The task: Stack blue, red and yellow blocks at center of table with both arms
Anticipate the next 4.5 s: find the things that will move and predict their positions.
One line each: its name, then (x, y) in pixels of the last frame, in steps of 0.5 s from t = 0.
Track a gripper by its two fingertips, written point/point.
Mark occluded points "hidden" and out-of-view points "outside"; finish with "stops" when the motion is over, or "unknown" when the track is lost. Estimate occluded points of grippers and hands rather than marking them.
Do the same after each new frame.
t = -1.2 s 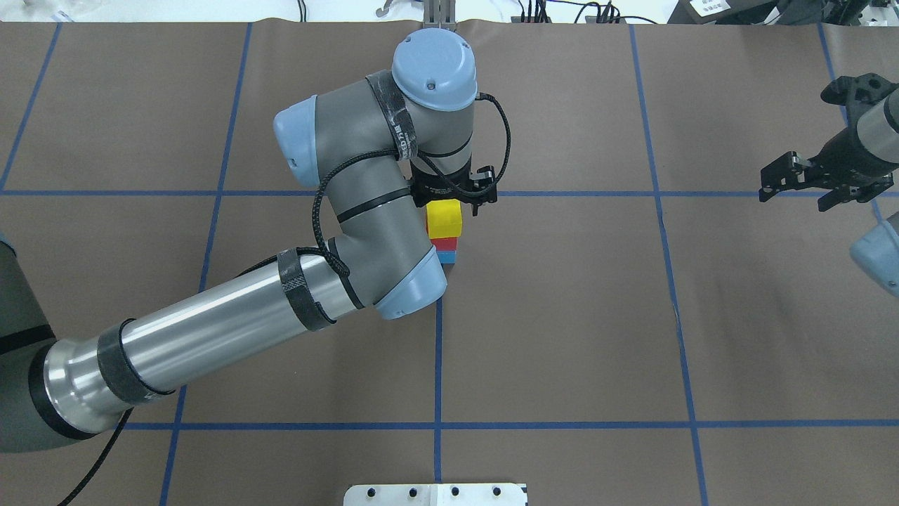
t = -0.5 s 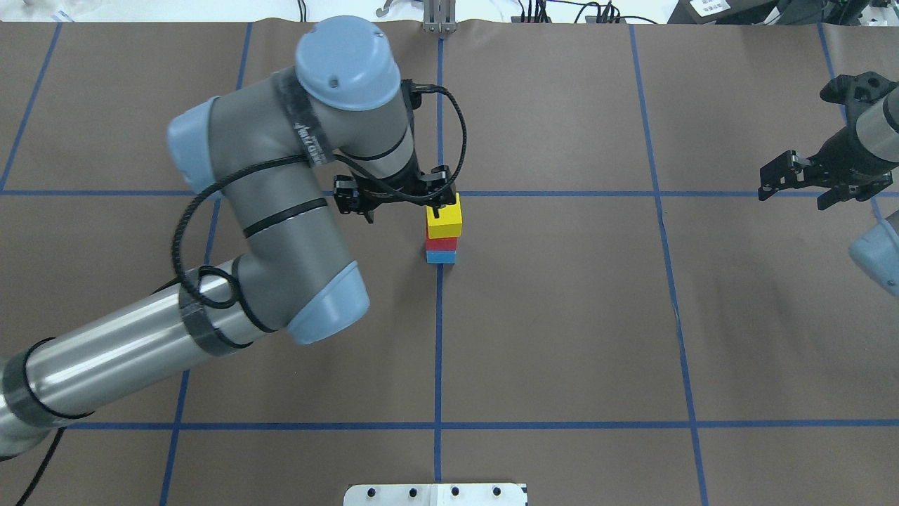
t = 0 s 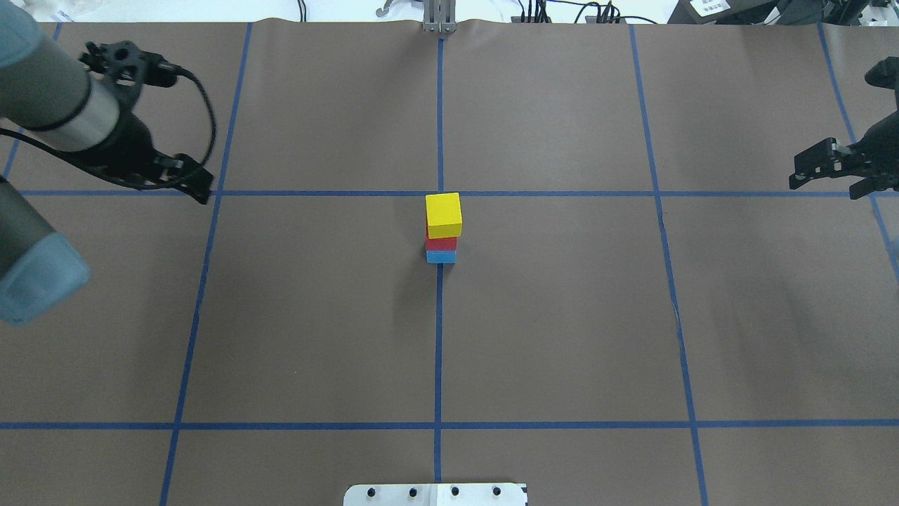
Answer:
robot's left gripper: (146, 183)/(205, 197) outside/(19, 159) outside outside outside outside outside outside outside outside
robot's right gripper: (792, 185)/(848, 194) (873, 203)/outside outside outside outside outside outside stops

